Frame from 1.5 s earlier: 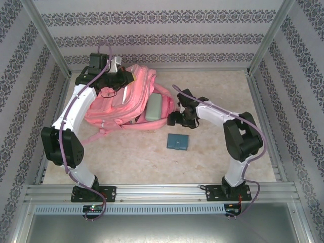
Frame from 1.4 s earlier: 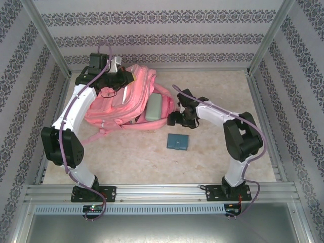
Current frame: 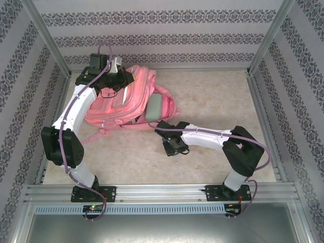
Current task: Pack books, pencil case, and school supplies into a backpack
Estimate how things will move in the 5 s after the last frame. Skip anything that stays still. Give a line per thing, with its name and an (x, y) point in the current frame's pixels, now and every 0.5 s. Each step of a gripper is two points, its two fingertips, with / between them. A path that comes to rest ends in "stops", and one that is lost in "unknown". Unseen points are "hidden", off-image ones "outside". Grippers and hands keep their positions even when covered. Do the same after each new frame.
pink backpack: (130, 100) (129, 100) (128, 99) (127, 98) (127, 97) (126, 97) (126, 96) (127, 99) (130, 103) (132, 107) (131, 108)
teal wallet: (173, 147) (170, 121) (157, 96) hidden hidden hidden (137, 106) hidden hidden hidden hidden
grey-green pencil case: (153, 107) (153, 107) (153, 107) (153, 106) (153, 105) (153, 105) (153, 104) (153, 106) (153, 110) (153, 113) (152, 114)
robot's left gripper: (137, 80)/(137, 79) (137, 79)/(137, 79) (135, 76)/(135, 76) (133, 74)/(133, 74) (132, 74)/(132, 74) (128, 70)/(128, 70) (126, 69)/(126, 69) (125, 69)/(125, 69) (128, 74)/(128, 74) (142, 95)/(142, 95) (140, 98)/(140, 98)
robot's right gripper: (170, 151)/(177, 149) (173, 132)/(180, 131) (151, 105)/(157, 105) (132, 100)/(144, 102) (140, 102)/(152, 103) (134, 97)/(135, 97) (135, 102)/(137, 103) (141, 93)/(146, 94) (161, 97)/(170, 99) (186, 94)/(201, 100) (166, 105)/(177, 109)

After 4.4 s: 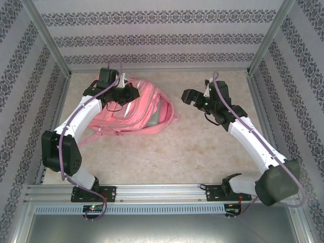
pink backpack: (132, 107) (131, 108) (130, 109) (132, 109) (133, 109) (134, 109) (143, 108) (160, 106) (177, 105) (183, 104) (167, 102)
grey-green pencil case: (153, 112) (152, 114) (151, 116) (151, 120) hidden hidden hidden hidden hidden hidden hidden
robot's left gripper: (142, 95)/(142, 95) (141, 98)/(141, 97) (140, 98)/(140, 98) (149, 99)/(149, 99) (159, 100)/(163, 99) (108, 103)/(114, 99) (108, 107)/(114, 103) (111, 103)/(116, 99) (148, 117)/(158, 111) (162, 110)/(162, 110) (148, 109)/(148, 108)
robot's right gripper: (184, 94)/(199, 100) (171, 105)/(182, 109) (164, 107)/(167, 107) (180, 115)/(181, 115) (175, 126)/(179, 127) (161, 111)/(172, 114) (178, 116)/(179, 116) (221, 125)/(222, 126) (209, 119)/(210, 119) (208, 119)/(208, 119) (196, 109)/(197, 109)

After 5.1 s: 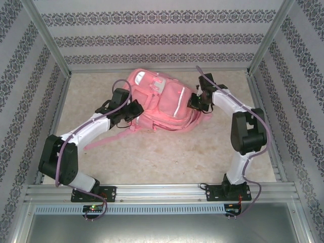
pink backpack: (164, 101) (159, 102) (162, 101) (162, 101) (163, 100) (162, 100) (152, 101) (154, 101) (154, 101) (149, 98) (145, 97)
robot's left gripper: (144, 110)/(144, 110) (142, 113)/(142, 113) (143, 112)/(143, 112) (143, 112)/(144, 112) (143, 110)/(144, 110) (133, 107)/(133, 107) (124, 106)/(129, 102) (151, 119)/(157, 113) (159, 118)/(159, 118) (135, 114)/(135, 114) (133, 111)/(139, 106)
robot's right gripper: (190, 106)/(193, 107) (176, 110)/(186, 110) (152, 139)/(159, 137) (148, 132)/(155, 131) (152, 130)/(153, 130) (178, 128)/(179, 128) (184, 127)/(185, 127) (179, 130)/(179, 130) (180, 129)/(180, 129) (176, 127)/(176, 127) (175, 127)/(175, 127)

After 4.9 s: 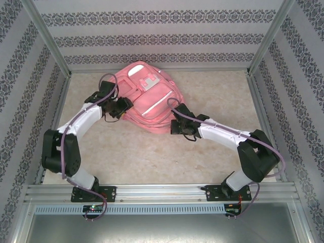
pink backpack: (145, 97) (145, 97) (146, 97) (139, 97) (141, 98) (141, 98) (140, 98) (139, 97) (139, 99) (138, 102) (135, 102)
robot's left gripper: (128, 112)/(134, 106) (152, 128)/(160, 124) (159, 129)/(159, 129) (132, 121)/(132, 121) (127, 120)/(133, 114) (154, 130)/(160, 124) (156, 129)/(156, 129) (136, 121)/(136, 121) (132, 122)/(133, 121) (138, 126)/(144, 122) (132, 139)/(138, 132)
robot's right gripper: (175, 127)/(176, 127) (175, 127)/(175, 127) (175, 127)/(175, 127) (170, 124)/(170, 124) (174, 124)/(175, 124) (174, 123)/(175, 123) (173, 124)/(174, 124) (175, 117)/(175, 117) (186, 111)/(186, 111) (162, 125)/(162, 125) (146, 128)/(146, 128)

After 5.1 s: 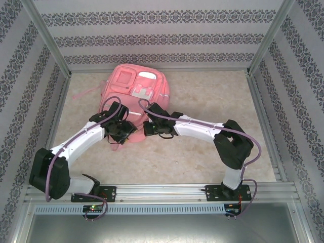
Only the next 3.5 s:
pink backpack: (134, 102) (134, 102) (136, 102) (140, 101) (146, 99) stops
robot's left gripper: (131, 139)/(137, 132) (130, 137)/(131, 135) (128, 133)/(128, 133) (133, 128)/(133, 128) (157, 125)/(163, 122) (111, 107)/(128, 99) (86, 117)/(104, 113) (97, 118)/(114, 117)
robot's right gripper: (146, 128)/(146, 128) (146, 129)/(146, 129) (163, 122)/(163, 122) (172, 109)/(172, 109) (179, 95)/(190, 97) (196, 98)/(214, 101) (210, 110)/(228, 111) (214, 110)/(231, 112)

